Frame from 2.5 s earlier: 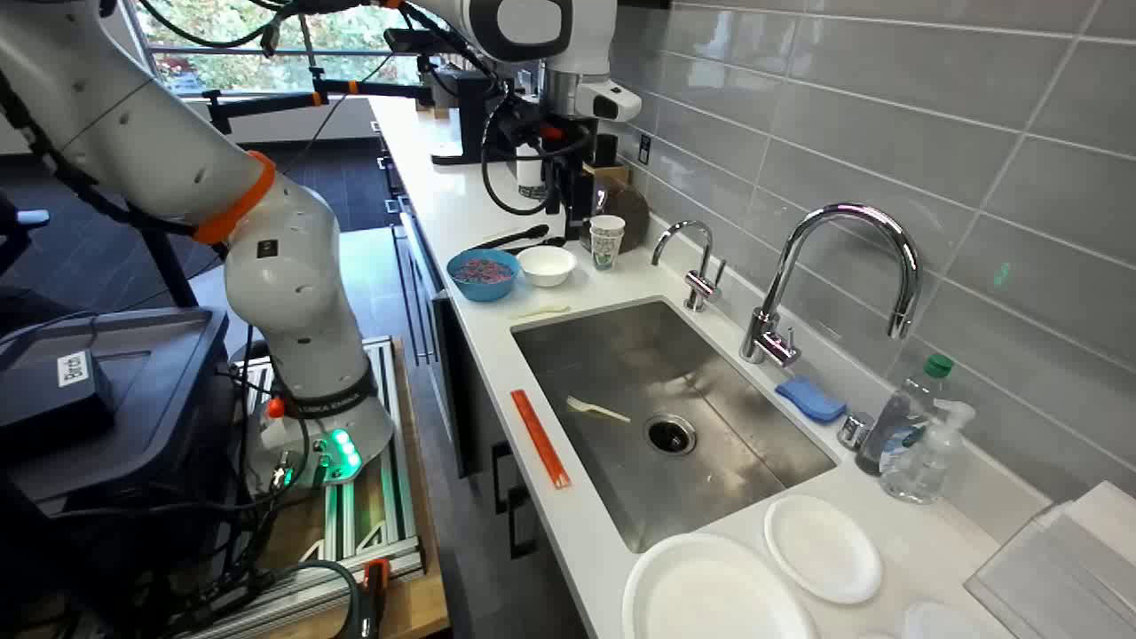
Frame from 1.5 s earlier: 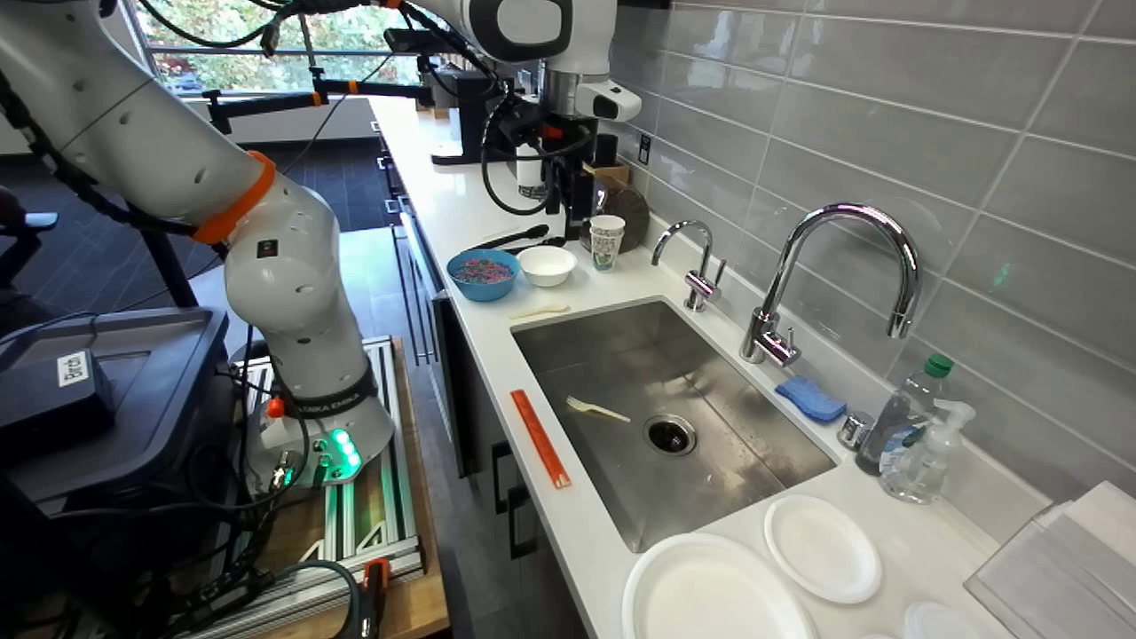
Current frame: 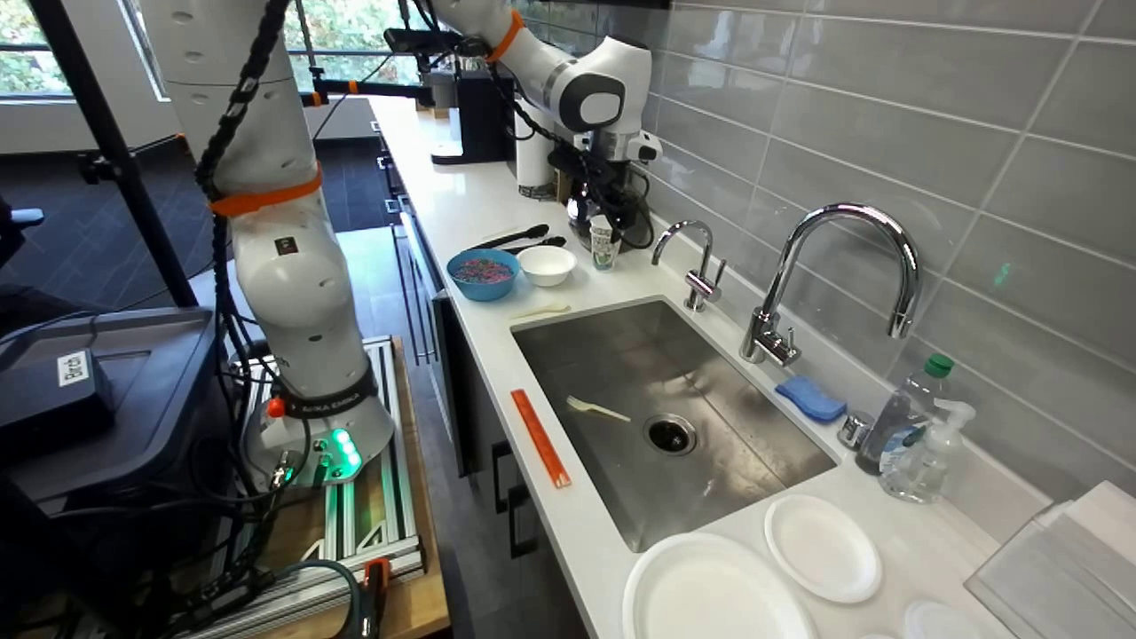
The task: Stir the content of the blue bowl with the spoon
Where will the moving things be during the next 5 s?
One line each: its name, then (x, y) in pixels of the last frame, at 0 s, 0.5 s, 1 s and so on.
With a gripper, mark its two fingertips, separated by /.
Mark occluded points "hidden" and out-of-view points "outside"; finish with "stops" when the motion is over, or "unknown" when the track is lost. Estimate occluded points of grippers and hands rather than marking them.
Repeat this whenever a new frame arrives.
gripper: (613, 242)/(582, 224) (605, 240)/(575, 221) (605, 240)/(575, 221) (592, 250)/(563, 230) (575, 267)/(549, 248) (567, 282)/(541, 264) (561, 289)/(535, 272) (560, 293)/(533, 276) (556, 298)/(530, 281) (553, 306)/(530, 288) (550, 312)/(527, 294)

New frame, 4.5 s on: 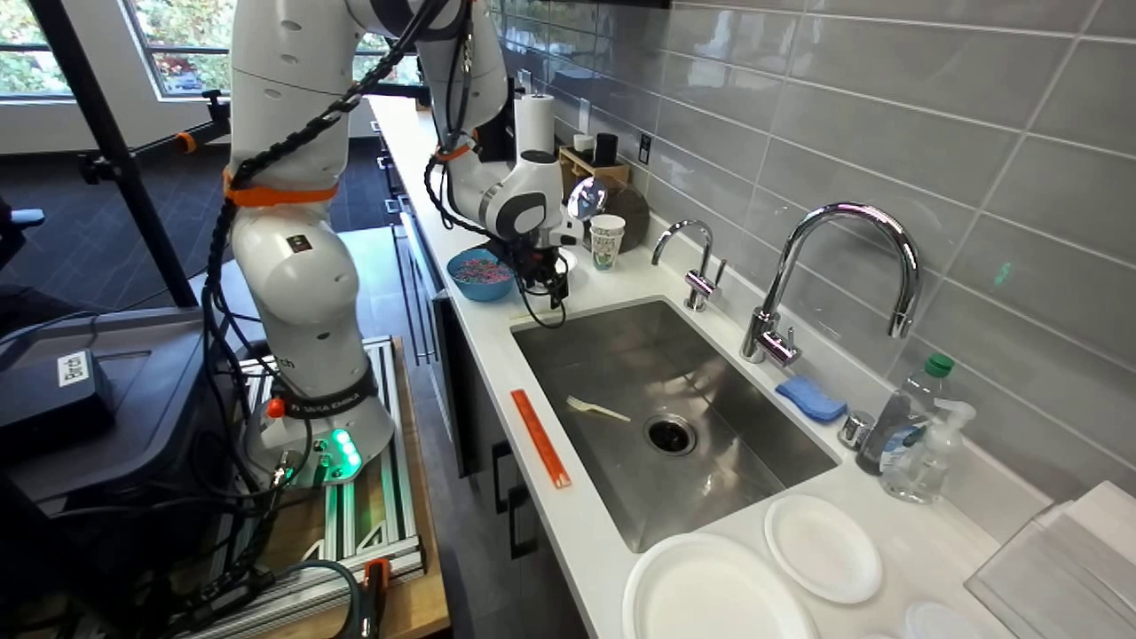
cream plastic spoon: (541, 311) (541, 311) (541, 311) (542, 311) (545, 309) (547, 299) (542, 273) (537, 259) (529, 260) (521, 263) (506, 264)
gripper: (554, 305)/(530, 287) (550, 312)/(527, 293) (549, 316)/(529, 300) (547, 316)/(540, 311) (546, 314)/(542, 311) (555, 308)/(551, 306) (551, 271)/(545, 271) (543, 255)/(537, 255) (533, 261)/(527, 261) (527, 262)/(520, 262) (516, 265)/(510, 265)

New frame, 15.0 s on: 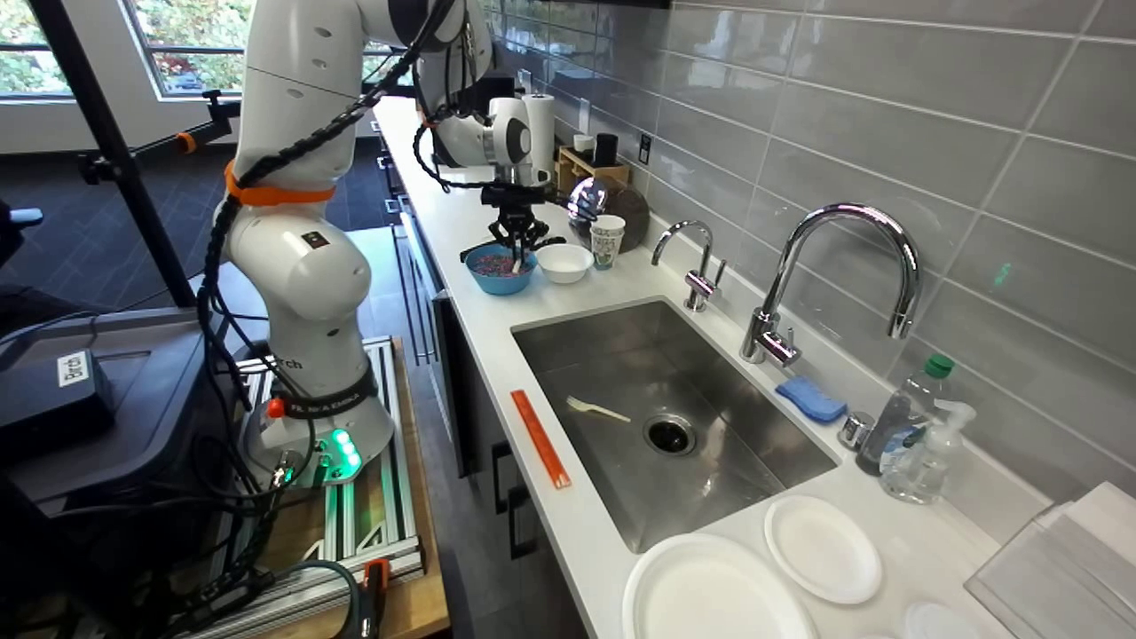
cream plastic spoon: (517, 263) (521, 259) (527, 256) (546, 250) (556, 246) (559, 245) (559, 243) (561, 242) (564, 241) stops
gripper: (523, 261)/(517, 262) (527, 257)/(521, 258) (534, 253)/(528, 253) (551, 250)/(545, 250) (562, 246)/(556, 246) (565, 248)/(559, 248) (564, 244)/(558, 244) (567, 244)/(561, 244) (571, 241)/(565, 242) stops

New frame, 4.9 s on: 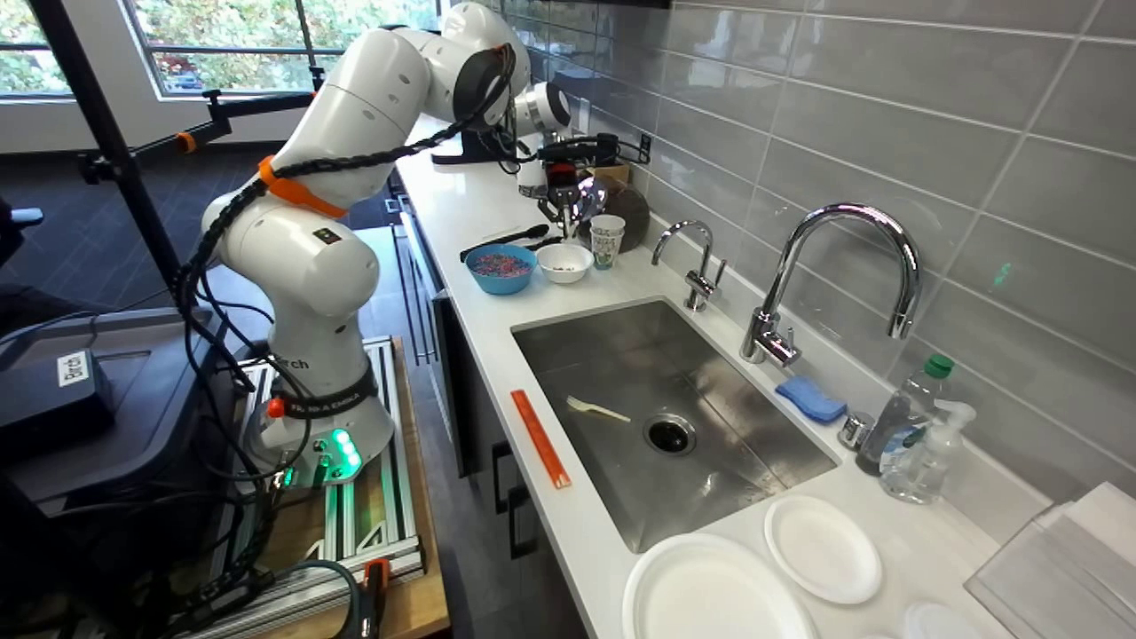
gripper: (574, 237)/(568, 237) (576, 234)/(570, 235) (577, 232)/(572, 233) (580, 231)/(574, 232) (581, 229)/(575, 231) (584, 226)/(579, 228) (588, 222)/(582, 224) (584, 218)/(579, 220) (579, 213)/(574, 215) (580, 211)/(574, 213) (575, 220)/(569, 221)

